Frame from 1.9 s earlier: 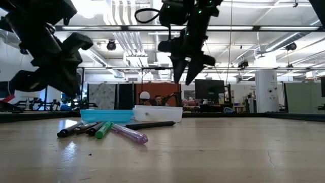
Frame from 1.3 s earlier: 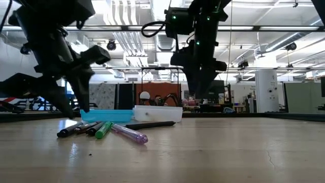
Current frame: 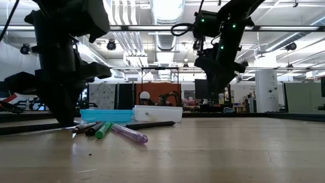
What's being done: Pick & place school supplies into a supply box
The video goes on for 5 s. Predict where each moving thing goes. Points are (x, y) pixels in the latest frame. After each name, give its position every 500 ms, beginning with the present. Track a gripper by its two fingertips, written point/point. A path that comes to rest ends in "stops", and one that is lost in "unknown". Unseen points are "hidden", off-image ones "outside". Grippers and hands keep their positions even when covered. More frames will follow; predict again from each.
gray marker with black cap: (34, 129) (124, 69) (155, 94) (156, 111) (156, 118) hidden hidden hidden hidden (157, 118) (159, 118)
slim black pen: (150, 125) (150, 125) (150, 125) (150, 125) (150, 125) (151, 125) (152, 125) (155, 119) (159, 110) (165, 109) (172, 119)
robot's left gripper: (69, 121)/(69, 121) (128, 68)/(128, 68) (156, 94)/(157, 94) (155, 97)/(161, 95) (132, 68)/(137, 64) (115, 64)/(119, 59) (115, 62)/(119, 57) (115, 62)/(119, 57) (115, 62)/(119, 57) (113, 64)/(117, 59) (93, 82)/(97, 78)
robot's right gripper: (210, 94)/(218, 93) (208, 86)/(216, 87) (207, 85)/(215, 86) (210, 87)/(218, 87) (200, 82)/(194, 84) (163, 98)/(155, 96) (168, 129)/(159, 125) (182, 138)/(181, 138) (157, 78)/(157, 78) (161, 110)/(167, 113) (167, 68)/(172, 71)

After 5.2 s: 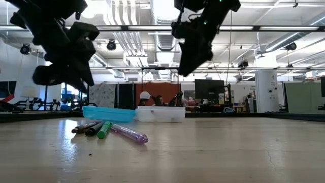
brown pen: (86, 128) (86, 128) (86, 128) (82, 127) (78, 127) (76, 126) (81, 123) (140, 88) (159, 102) (157, 118) (157, 118)
robot's left gripper: (87, 88)/(93, 82) (78, 111)/(86, 106) (82, 112)/(91, 107) (81, 114)/(91, 111) (84, 125)/(95, 123) (79, 135)/(85, 134) (83, 129)/(84, 128) (147, 74)/(148, 74) (159, 99)/(160, 98) (164, 91)/(170, 87) (113, 92)/(123, 89)
robot's right gripper: (180, 74)/(184, 76) (203, 84)/(213, 85) (223, 94)/(228, 92) (216, 95)/(221, 94) (217, 96)/(222, 96) (217, 97)/(223, 96) (217, 94)/(222, 94) (218, 70)/(224, 71) (228, 75)/(234, 77) (230, 78)/(235, 79) (231, 79)/(235, 80)

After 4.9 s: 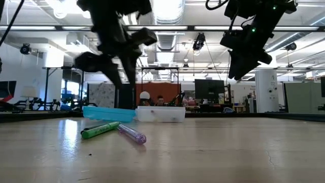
black marker: (95, 130) (96, 130) (96, 130) (91, 129) (142, 94) (163, 89) (164, 105) (164, 118) stops
green marker: (101, 130) (106, 130) (111, 130) (114, 130) (109, 129) stops
purple glitter pen: (132, 134) (133, 134) (133, 134) (134, 134) (149, 134) (155, 134) stops
robot's left gripper: (124, 90)/(133, 86) (101, 108)/(114, 105) (98, 127)/(111, 125) (94, 134)/(97, 134) (141, 93)/(142, 93) (174, 82)/(174, 82) (157, 102)/(160, 101) (161, 80)/(165, 76) (128, 93)/(133, 91) (109, 110)/(113, 108) (110, 112)/(112, 110)
robot's right gripper: (230, 79)/(235, 80) (231, 82)/(236, 83) (232, 82)/(237, 83) (233, 83)/(237, 84) (233, 83)/(237, 84) (232, 83)/(236, 84) (233, 83)/(237, 84) (233, 83)/(238, 84) (233, 83)/(237, 84) (234, 84)/(238, 84) (235, 85)/(239, 86)

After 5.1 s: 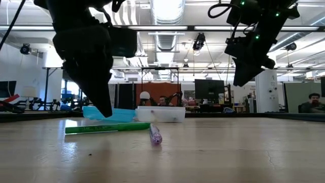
green marker: (108, 128) (108, 128) (112, 127) (151, 93) (164, 86) (159, 114) (160, 117) stops
purple glitter pen: (155, 134) (155, 134) (156, 134) (156, 134) (156, 134) (156, 134) (156, 134) (156, 134) (156, 134) (126, 132) (123, 119)
robot's left gripper: (110, 111)/(111, 110) (109, 129)/(111, 129) (111, 131)/(111, 131) (154, 90)/(154, 90) (166, 85)/(166, 85) (158, 106)/(160, 105) (167, 87)/(172, 81) (131, 107)/(141, 101) (145, 122)/(159, 118) (137, 139)/(145, 138) (155, 114)/(156, 114)
robot's right gripper: (235, 86)/(239, 86) (239, 90)/(243, 90) (238, 90)/(242, 90) (234, 87)/(238, 88) (234, 81)/(238, 81) (234, 81)/(238, 82) (234, 81)/(239, 82) (236, 83)/(240, 84) (239, 85)/(243, 86) (242, 87)/(247, 87) (243, 88)/(247, 88)

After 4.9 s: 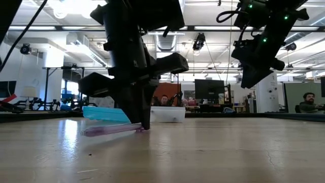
gray marker with black cap: (159, 118) (159, 118) (159, 118) (159, 118) (159, 118) (159, 118) (160, 118) (173, 118) (183, 118) (192, 118) (192, 118)
slim black pen: (172, 119) (172, 119) (172, 119) (172, 119) (172, 119) (172, 119) (173, 119) (186, 119) (195, 119) (204, 119) (204, 119)
brown pen: (157, 118) (157, 118) (157, 118) (152, 119) (149, 119) (149, 119) (151, 119) (164, 119) (174, 119) (182, 119) (183, 119)
black marker: (164, 118) (164, 118) (164, 118) (164, 118) (164, 118) (164, 118) (165, 118) (178, 118) (188, 118) (197, 118) (197, 118)
green marker: (160, 117) (160, 117) (160, 117) (160, 117) (160, 117) (160, 117) (162, 117) (175, 117) (184, 117) (193, 117) (194, 117)
purple glitter pen: (114, 130) (161, 76) (159, 108) (158, 114) (158, 116) (158, 116) (159, 116) (172, 116) (182, 116) (191, 116) (191, 116)
supply box with blue lid: (135, 114) (135, 114) (135, 114) (135, 114) (135, 114) (135, 114) (136, 114) (150, 112) (164, 105) (176, 103) (171, 113)
robot's left gripper: (143, 129)/(144, 129) (163, 73)/(163, 73) (157, 101)/(162, 99) (112, 74)/(118, 73) (74, 99)/(80, 96) (72, 116)/(72, 116) (87, 122)/(87, 122) (108, 109)/(108, 109) (130, 84)/(130, 84) (148, 78)/(148, 78) (157, 74)/(157, 74)
robot's right gripper: (243, 88)/(247, 88) (243, 88)/(247, 88) (243, 88)/(248, 89) (230, 87)/(233, 89) (201, 93)/(203, 95) (192, 96)/(192, 96) (169, 84)/(169, 84) (169, 104)/(169, 104) (177, 111)/(177, 111) (176, 103)/(176, 103) (214, 96)/(214, 96)

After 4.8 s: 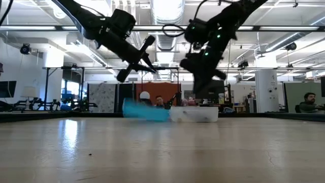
gray marker with black cap: (192, 118) (192, 118) (192, 118) (201, 118) (209, 118) (225, 118) (251, 118) (263, 118) (258, 118) (250, 118) (249, 118)
slim black pen: (204, 119) (204, 119) (204, 119) (213, 119) (221, 119) (237, 119) (262, 119) (274, 119) (269, 119) (262, 119) (260, 119)
brown pen: (183, 119) (183, 119) (183, 119) (192, 119) (200, 119) (216, 119) (242, 119) (253, 119) (249, 119) (241, 119) (240, 119)
black marker: (197, 118) (197, 118) (197, 118) (206, 118) (213, 118) (230, 118) (255, 118) (267, 118) (262, 118) (255, 118) (253, 118)
green marker: (194, 117) (194, 117) (194, 117) (203, 117) (210, 117) (227, 117) (252, 117) (264, 117) (259, 117) (252, 117) (250, 117)
purple glitter pen: (191, 116) (191, 116) (191, 116) (200, 117) (208, 117) (224, 117) (250, 117) (262, 117) (257, 117) (249, 117) (248, 117)
supply box with blue lid: (171, 112) (171, 114) (171, 114) (181, 111) (191, 106) (211, 102) (234, 106) (243, 114) (239, 114) (232, 114) (233, 109)
robot's left gripper: (155, 72)/(155, 72) (132, 88)/(132, 88) (120, 118)/(120, 118) (137, 116)/(137, 116) (159, 94)/(159, 94) (172, 81)/(172, 81) (199, 77)/(199, 77) (194, 91)/(194, 91) (174, 111)/(174, 111) (179, 113)/(179, 113) (187, 96)/(187, 96)
robot's right gripper: (193, 95)/(193, 95) (233, 107)/(233, 107) (205, 94)/(205, 94) (206, 115)/(206, 115) (208, 117)/(208, 117) (226, 101)/(226, 101) (276, 110)/(276, 110) (294, 101)/(294, 101) (286, 115)/(286, 115) (274, 120)/(274, 120) (275, 119)/(275, 119)

